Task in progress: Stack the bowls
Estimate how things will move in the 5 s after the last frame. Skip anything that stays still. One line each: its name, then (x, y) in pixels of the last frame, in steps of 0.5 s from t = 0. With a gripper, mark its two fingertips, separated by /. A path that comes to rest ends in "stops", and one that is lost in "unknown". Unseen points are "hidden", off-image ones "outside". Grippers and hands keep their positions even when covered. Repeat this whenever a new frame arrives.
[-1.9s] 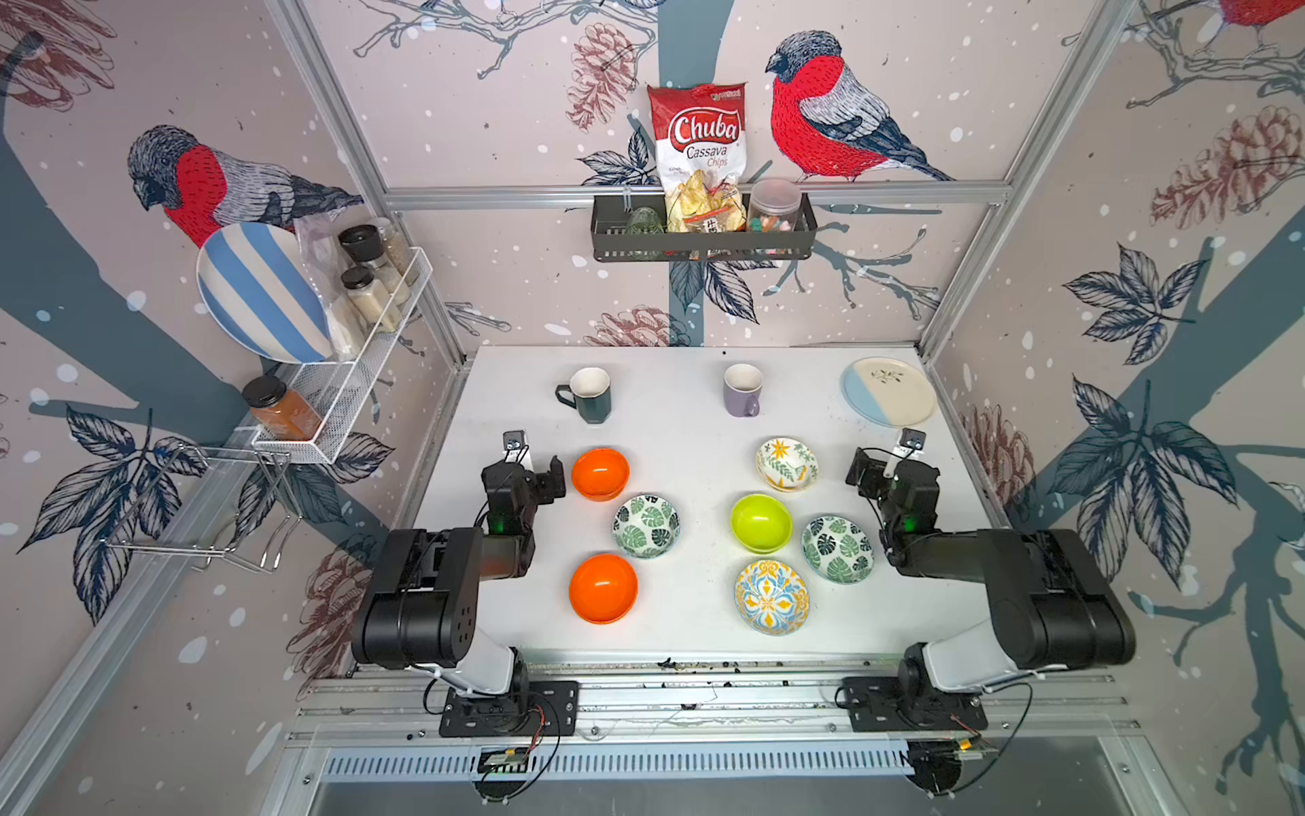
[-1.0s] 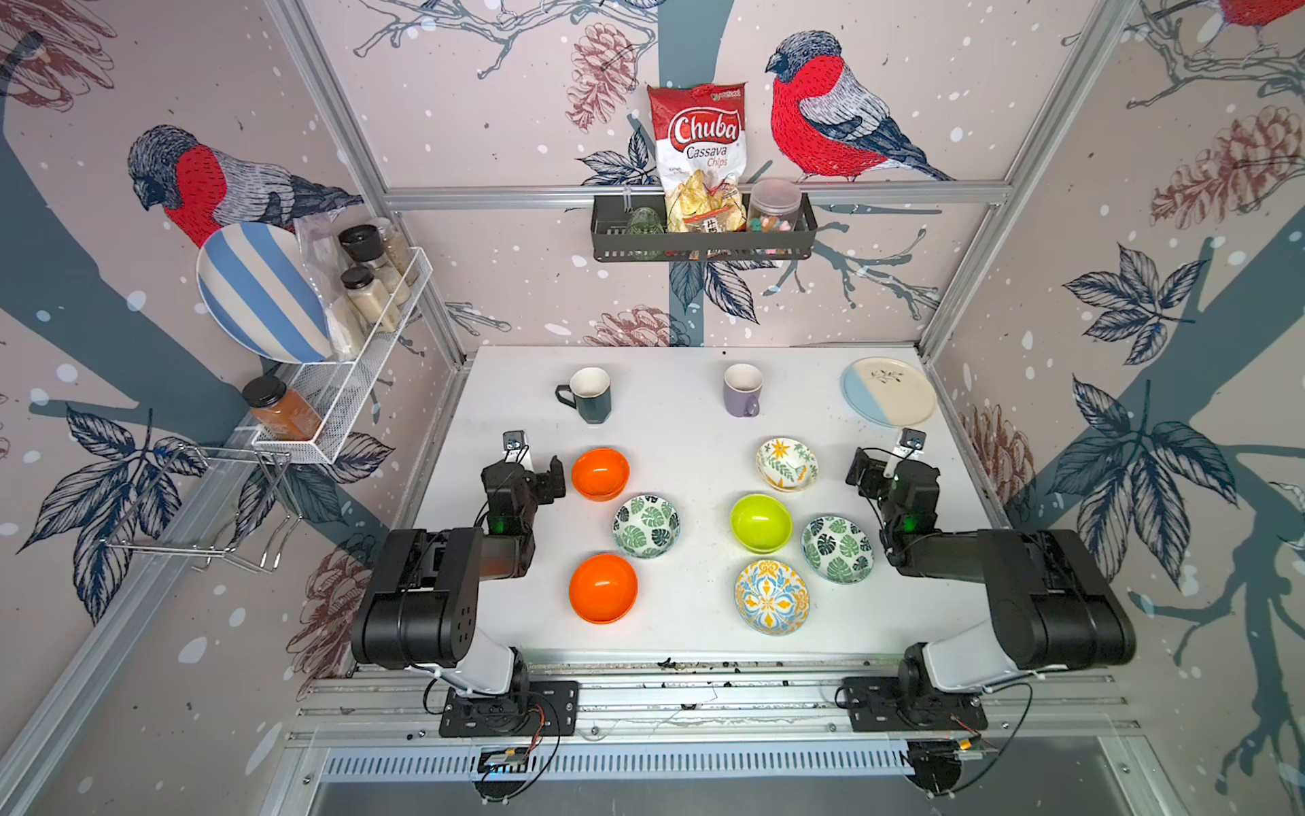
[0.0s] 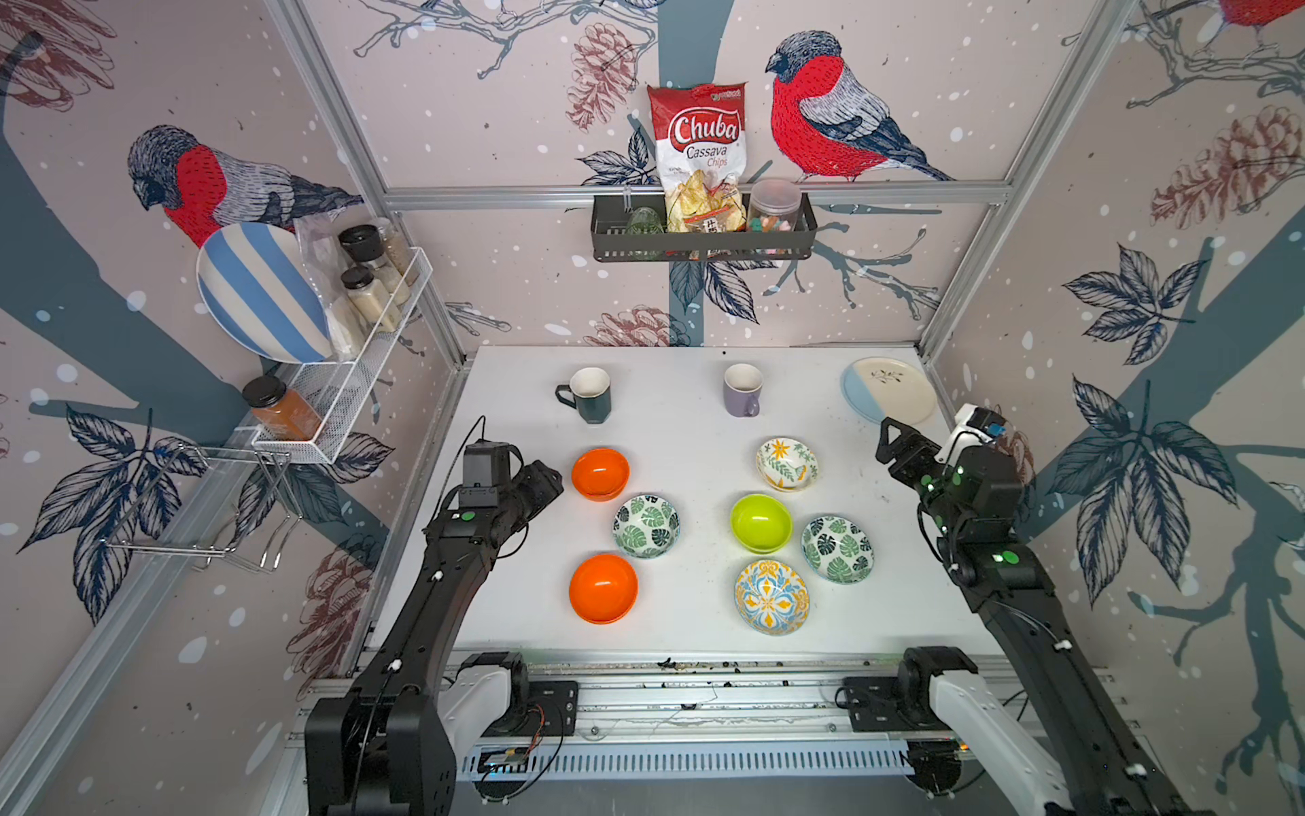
green leaf-pattern bowl: (836, 549) (836, 549) (836, 549) (836, 549) (839, 549) (851, 537) (835, 499) (742, 514) (692, 533) (682, 536) (678, 538)
robot's left gripper: (534, 498)/(559, 475) (550, 532)/(585, 507) (549, 536)/(585, 511) (548, 534)/(584, 510) (546, 535)/(583, 511) (546, 535)/(583, 511) (554, 522)/(588, 502) (601, 513)/(630, 503) (633, 537)/(655, 536) (640, 536)/(649, 536) (646, 534)/(648, 534)
robot's right gripper: (886, 422)/(922, 444) (878, 479)/(910, 501) (860, 543)/(887, 563) (860, 561)/(878, 576) (863, 566)/(872, 574) (878, 561)/(880, 563) (883, 510)/(884, 511) (773, 509)/(775, 509) (722, 524)/(724, 524) (714, 526)/(716, 526) (708, 528)/(718, 528)

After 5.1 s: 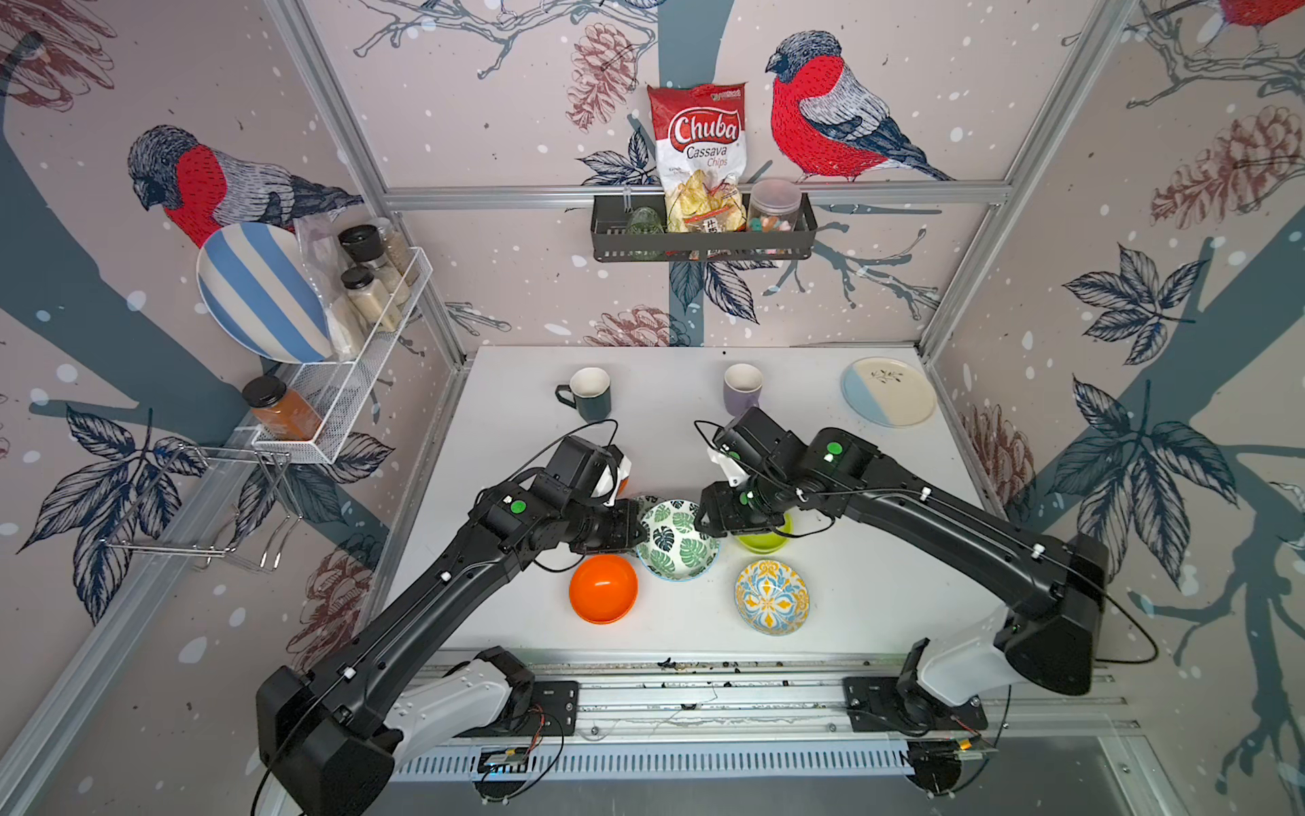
green leaf-pattern bowl: (677, 539) (660, 520) (649, 512) stops
robot's left gripper: (643, 535)/(645, 535) (623, 517)/(625, 516) (618, 516)/(620, 516) (620, 521)/(621, 520) stops
robot's right gripper: (696, 525)/(726, 523) (726, 498)/(773, 502) (730, 505)/(775, 508) (729, 508)/(773, 511) (729, 511)/(772, 514) (728, 513)/(770, 516) (726, 516)/(768, 519) (726, 517)/(768, 519) (724, 519)/(767, 521) stops

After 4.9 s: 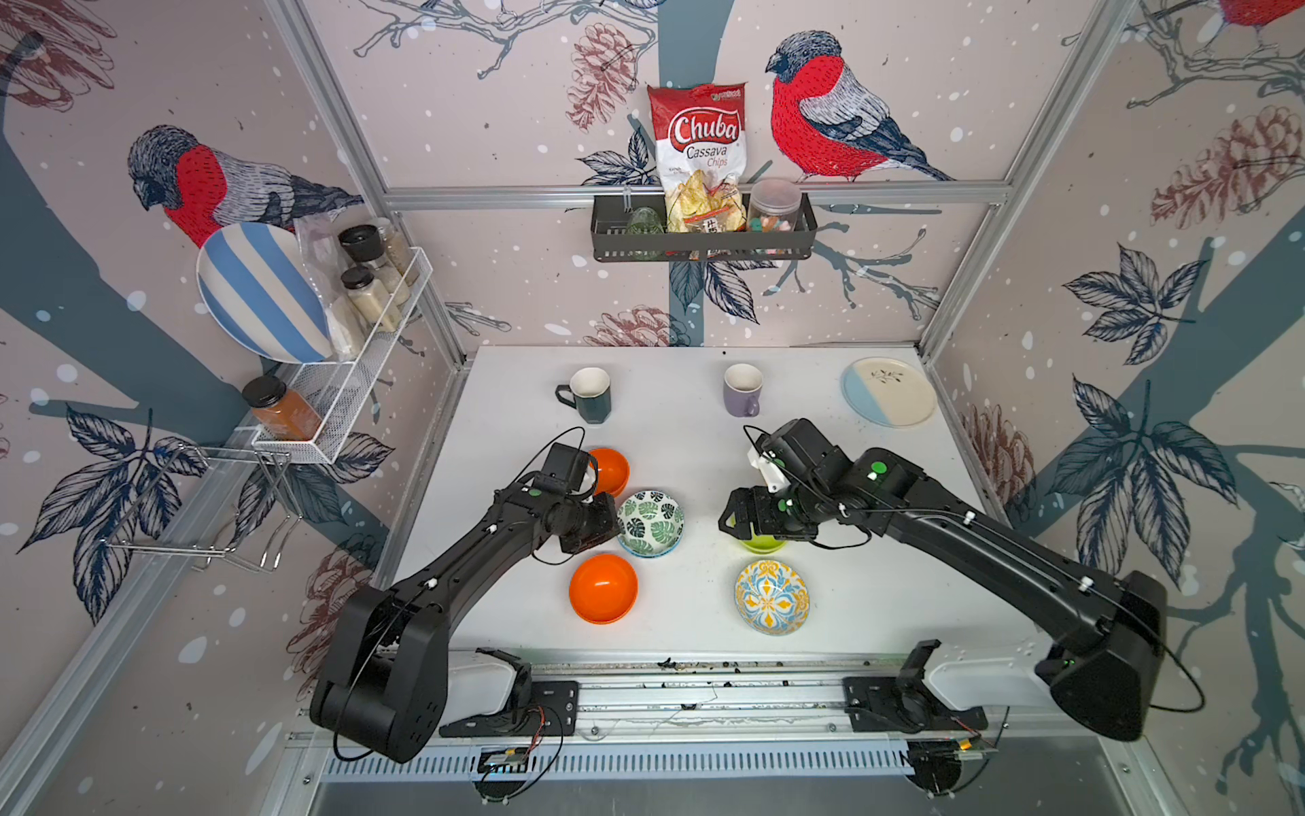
robot's left gripper: (617, 531)/(618, 530) (618, 532)/(620, 531) (618, 532)/(619, 531) (614, 536)/(621, 533) (612, 517)/(624, 511) (608, 513)/(621, 507) (580, 541)/(603, 530) (574, 550)/(598, 538) stops
robot's right gripper: (721, 526)/(764, 528) (719, 527)/(762, 529) (719, 530)/(762, 531) (719, 530)/(761, 531) (718, 529)/(761, 531) (721, 527)/(763, 529) (777, 512)/(814, 521) (785, 571)/(810, 573) (791, 583)/(810, 585) (793, 589)/(806, 590) (794, 592)/(800, 593)

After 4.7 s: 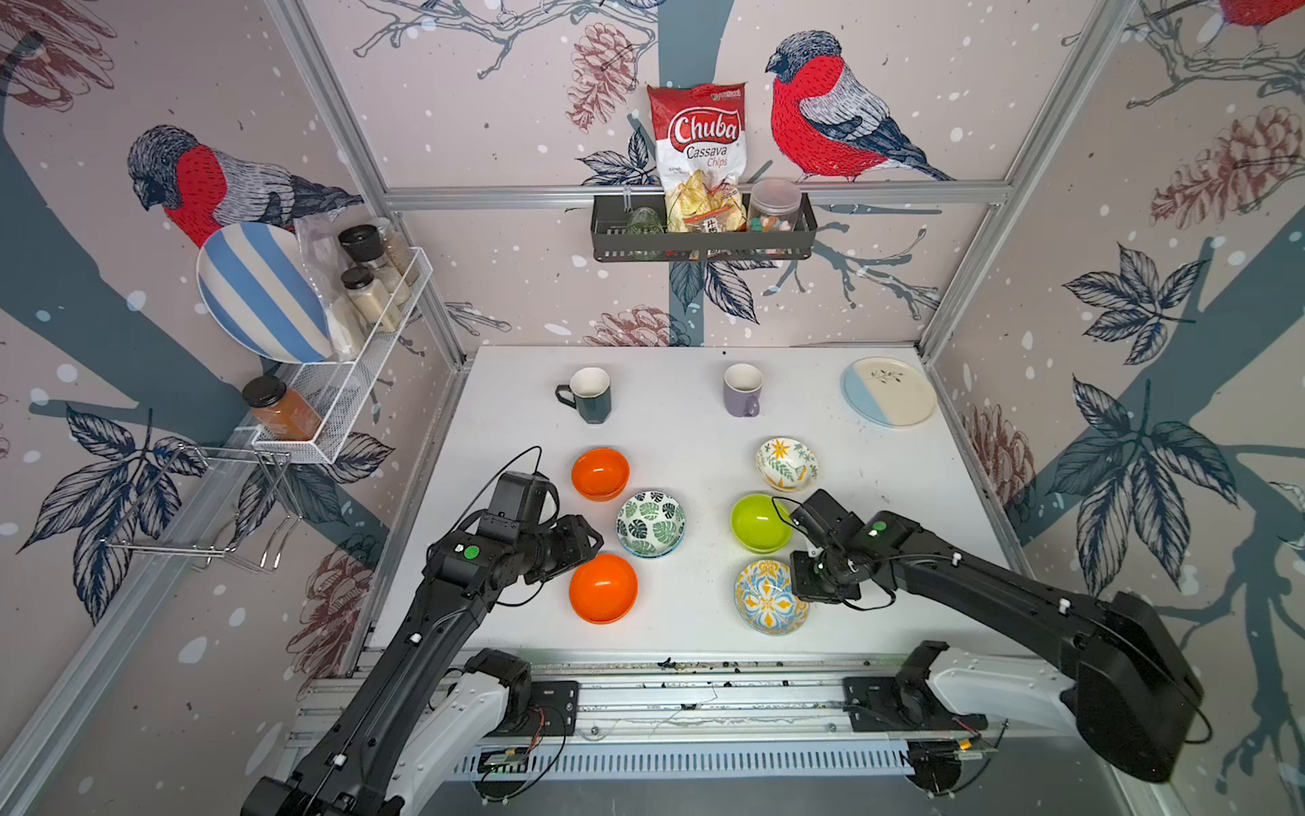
blue and yellow patterned bowl: (771, 596) (755, 572) (738, 548) (719, 535) (697, 530) (678, 527) (672, 525) (655, 508) stops
robot's left gripper: (576, 552)/(601, 540) (576, 552)/(601, 540) (585, 535)/(610, 524) (625, 512)/(646, 508) (635, 520)/(649, 517) (642, 525)/(651, 524) (641, 523)/(643, 522) (624, 508)/(625, 508) (623, 511)/(625, 511) stops
robot's right gripper: (794, 591)/(805, 592) (791, 591)/(793, 591) (777, 560)/(779, 560) (741, 522)/(743, 522) (721, 521)/(722, 522) (712, 522)/(714, 522) (700, 520)/(716, 521) (740, 487)/(776, 495) (746, 500)/(778, 508) stops

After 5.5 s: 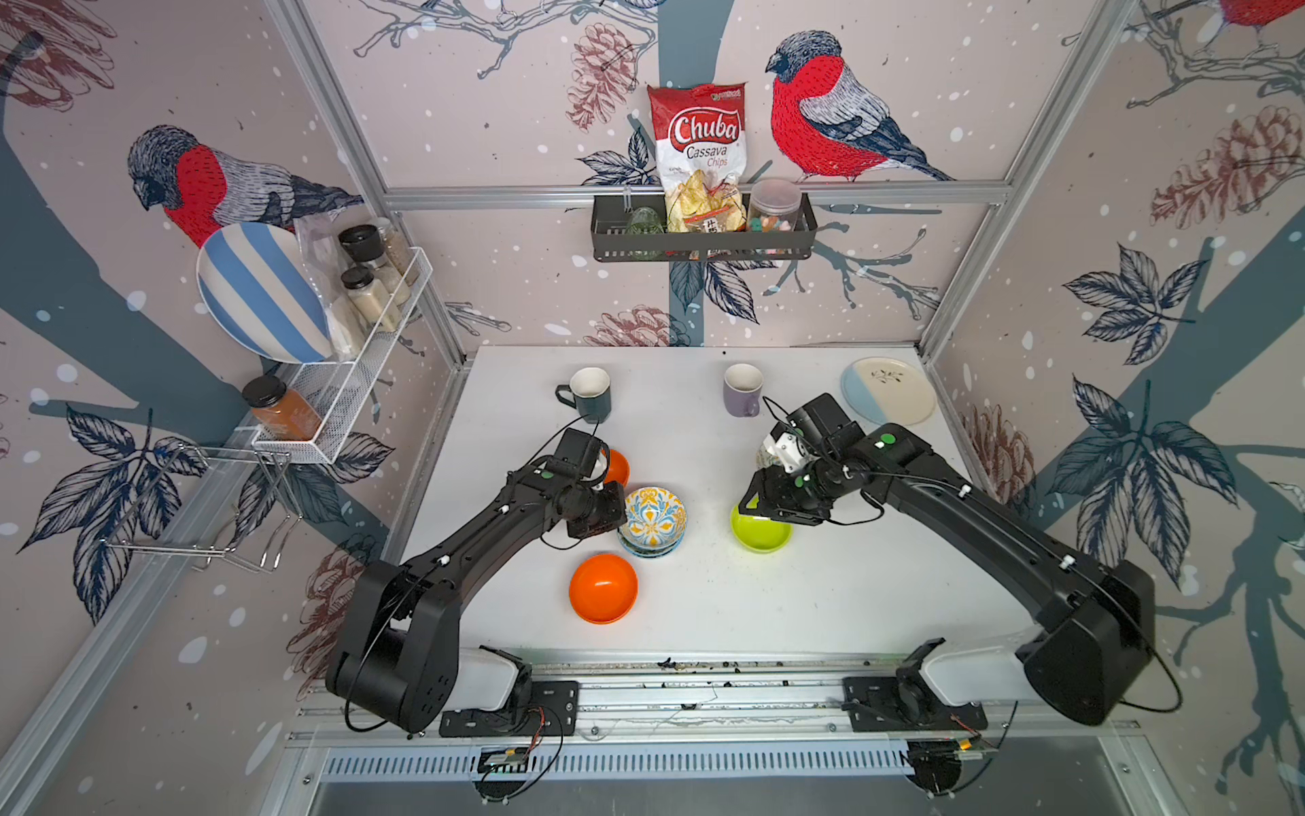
robot's left gripper: (623, 519)/(625, 519) (620, 522)/(627, 519) (614, 525)/(624, 522) (614, 530)/(620, 528) (613, 528)/(620, 525) (610, 516)/(621, 511) (603, 524)/(618, 518) (601, 527)/(617, 521) stops
robot's right gripper: (741, 510)/(771, 516) (740, 511)/(770, 517) (739, 514)/(768, 520) (736, 515)/(765, 520) (736, 514)/(765, 520) (767, 483)/(796, 494) (811, 462)/(833, 473) (807, 468)/(825, 477) (809, 475)/(816, 479) (810, 471)/(812, 472) (815, 466)/(817, 467)

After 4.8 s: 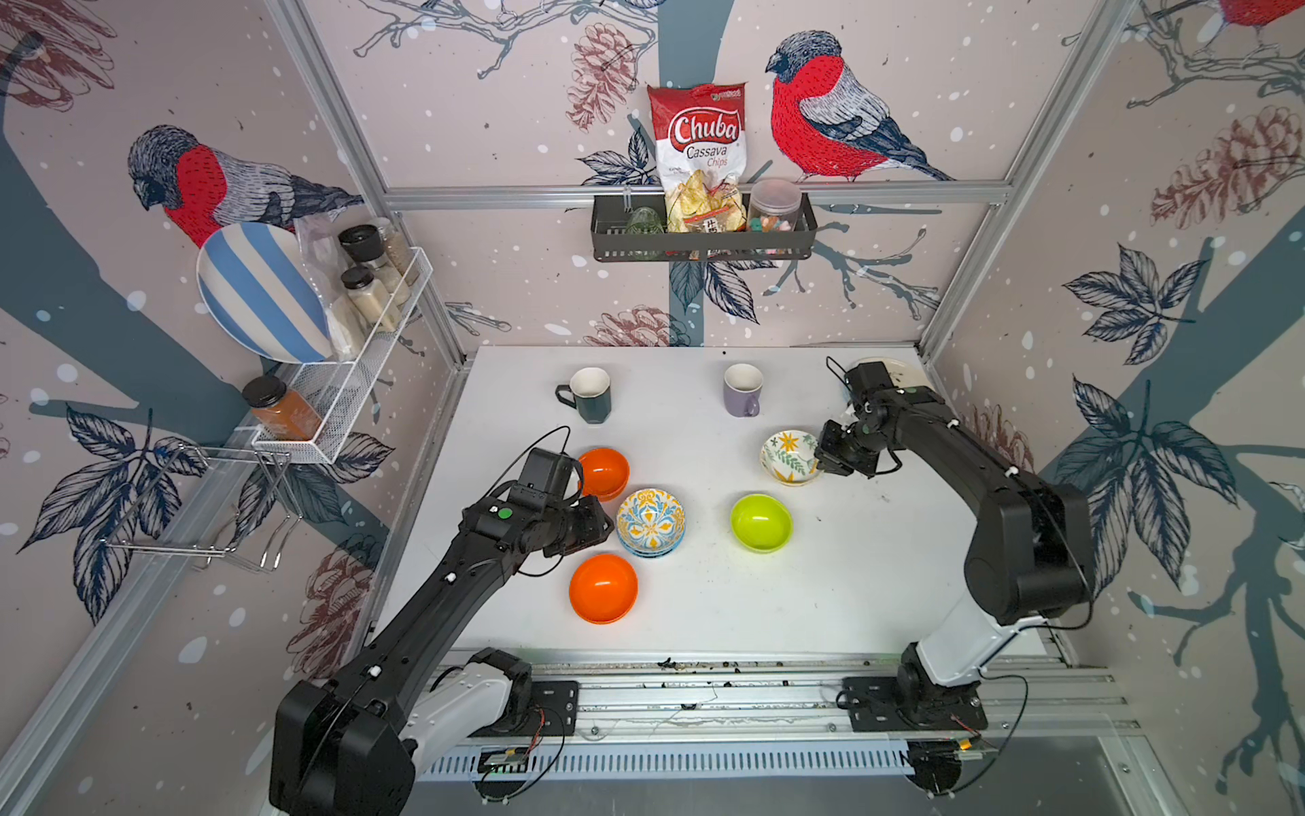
white bowl with orange flowers: (791, 455) (764, 460) (747, 476) (719, 498) (689, 517) (677, 518) (666, 518) (653, 513) stops
robot's left gripper: (596, 531)/(612, 525) (593, 526)/(611, 519) (595, 519)/(616, 512) (614, 512)/(634, 505) (636, 511)/(649, 508) (637, 516)/(644, 515) (636, 516)/(637, 516) (619, 510)/(620, 509) stops
robot's right gripper: (819, 467)/(820, 468) (796, 466)/(798, 467) (782, 478)/(783, 478) (758, 497)/(760, 497) (721, 512)/(723, 512) (708, 516)/(709, 516) (695, 509)/(713, 510) (737, 469)/(767, 478) (744, 483)/(770, 491) stops

